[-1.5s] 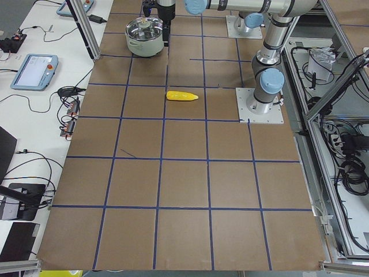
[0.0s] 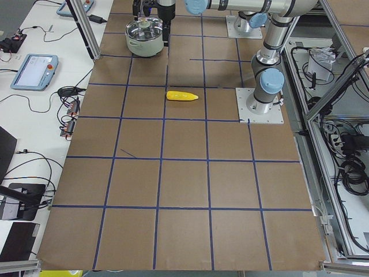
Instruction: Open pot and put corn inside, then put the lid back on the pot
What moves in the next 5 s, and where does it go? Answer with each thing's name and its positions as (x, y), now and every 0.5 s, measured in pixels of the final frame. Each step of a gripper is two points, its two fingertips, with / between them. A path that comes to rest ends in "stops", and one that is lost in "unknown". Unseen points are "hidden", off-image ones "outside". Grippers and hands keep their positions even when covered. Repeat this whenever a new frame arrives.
yellow corn cob: (182, 96) (182, 96) (182, 96) (182, 96) (182, 96) (182, 96) (182, 96) (182, 96) (182, 96) (182, 96) (178, 89)
glass pot lid: (144, 28) (144, 28) (144, 28) (144, 28) (144, 28) (144, 25) (144, 12) (148, 3) (152, 1) hidden hidden
robot's left gripper: (167, 46)/(168, 35) (166, 46)/(167, 35) (166, 46)/(167, 35) (167, 47)/(168, 36) (170, 57)/(171, 45) (171, 67)/(173, 55) (174, 74)/(176, 62) (177, 92)/(179, 80) (176, 98)/(178, 87) (173, 101)/(175, 90) (173, 98)/(174, 93)
robot's right gripper: (137, 21)/(139, 13) (141, 28)/(142, 20) (142, 28)/(143, 20) (142, 27)/(143, 20) (143, 27)/(144, 22) (143, 25)/(143, 21) (139, 12)/(140, 8) outside outside outside outside

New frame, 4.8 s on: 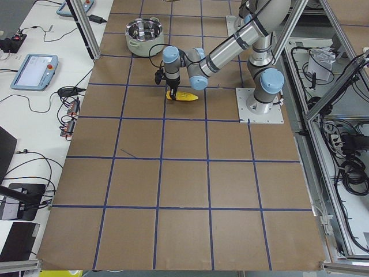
yellow corn cob: (182, 96) (174, 82) (167, 67) (159, 54) (151, 41) (142, 28) (141, 29) (141, 30) (143, 32) (145, 35) (145, 35)
robot's left gripper: (174, 100)/(176, 92) (169, 91)/(170, 87) (157, 63)/(157, 60) (141, 38)/(142, 35) (134, 29)/(135, 27) (134, 30)/(135, 27) (133, 31)/(134, 28) (133, 31)/(134, 29) (133, 33)/(135, 26) (132, 31)/(136, 22) (135, 34)/(138, 23)

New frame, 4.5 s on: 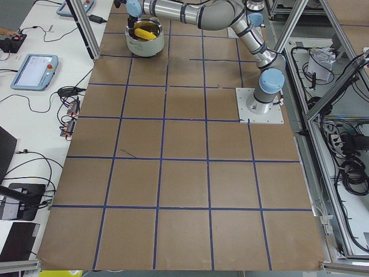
robot's left gripper: (132, 32)/(136, 22) (135, 33)/(138, 23) (143, 40)/(145, 29) (154, 46)/(157, 35) (162, 49)/(164, 37) stops
robot's right gripper: outside outside (155, 1)/outside (145, 14)/(145, 9) (138, 22)/(138, 17) (137, 24)/(137, 20) (138, 25)/(138, 21) stops

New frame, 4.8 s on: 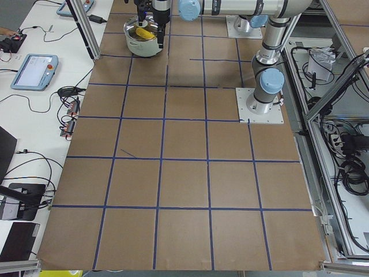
robot's right gripper: (141, 26)/(141, 21) (141, 26)/(141, 21) (141, 26)/(141, 22) (143, 27)/(142, 23) (143, 27)/(142, 22) (140, 24)/(139, 15) (137, 13)/(137, 4) (144, 3)/outside outside outside outside

